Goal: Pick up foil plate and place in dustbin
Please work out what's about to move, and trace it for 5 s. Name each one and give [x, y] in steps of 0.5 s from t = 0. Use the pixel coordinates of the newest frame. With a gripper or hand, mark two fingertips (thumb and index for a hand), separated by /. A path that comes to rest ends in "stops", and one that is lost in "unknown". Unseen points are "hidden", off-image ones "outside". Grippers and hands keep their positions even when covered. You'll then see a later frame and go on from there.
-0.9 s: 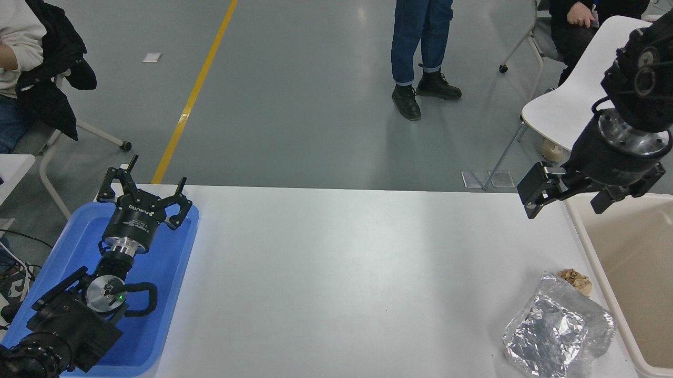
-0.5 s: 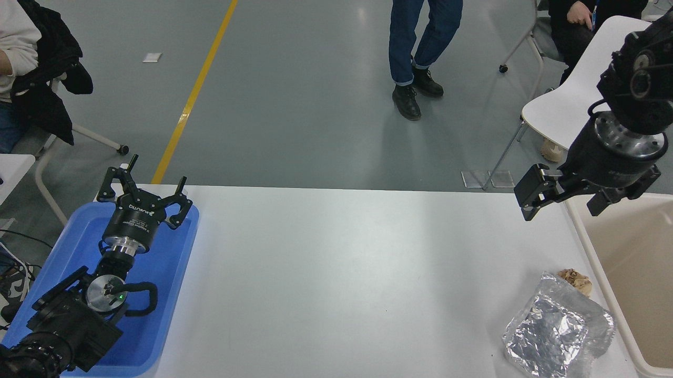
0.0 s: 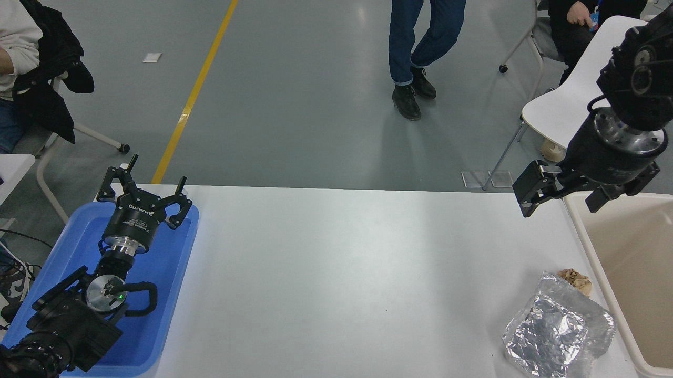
crumpled silver foil plate: [557, 329] [557, 329] [557, 329] [557, 329] [557, 329] [557, 329] [557, 329] [558, 329] [563, 331] [569, 329] [595, 303]
human hand on the left: outside outside outside outside outside [429, 45]/[425, 50] [432, 66]/[428, 70] [430, 76]/[425, 80] [427, 78]/[421, 82] [421, 79]/[416, 83] [415, 75]/[411, 80]
human hand on the right: outside outside outside outside outside [447, 29]/[446, 36] [441, 56]/[440, 62] [437, 69]/[436, 75] [434, 73]/[434, 79] [428, 73]/[429, 79] [430, 62]/[435, 69]
robot's right gripper: [532, 212]/[593, 207] [534, 208]/[596, 204] [536, 208]/[598, 206] [555, 233]/[617, 236] [617, 292]/outside [615, 332]/outside [593, 352]/outside [565, 355]/outside [580, 371]/[580, 371] [592, 375]/[592, 375] [626, 338]/[626, 338]

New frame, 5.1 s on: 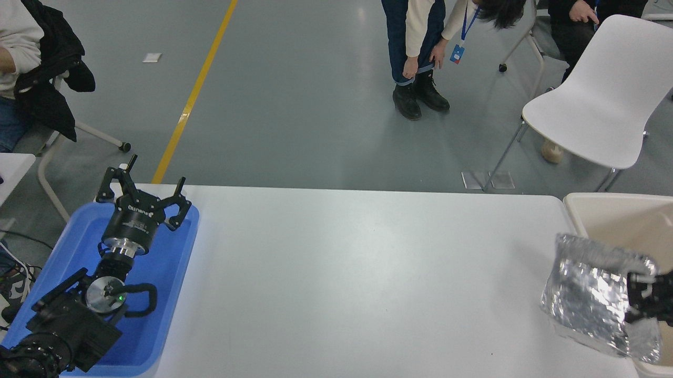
crumpled silver foil plate: [602, 297] [641, 158] [647, 129] hidden hidden hidden hidden [647, 305] hidden hidden hidden
human hand on the left: [414, 75]/[410, 79] [409, 2]/[405, 4] outside outside outside outside outside outside outside outside outside
human hand on the right: [431, 60]/[436, 66] [460, 3]/[462, 7] outside outside outside outside outside outside outside outside outside
seated person's hand: [595, 15]/[597, 23] [595, 18]/[596, 28] [596, 14]/[597, 26] [599, 8]/[601, 19] [596, 16]/[597, 24] [596, 37]/[591, 48] outside outside outside outside outside
robot's right gripper: [639, 318]/[639, 318] outside outside outside outside outside outside outside outside outside [625, 271]/outside

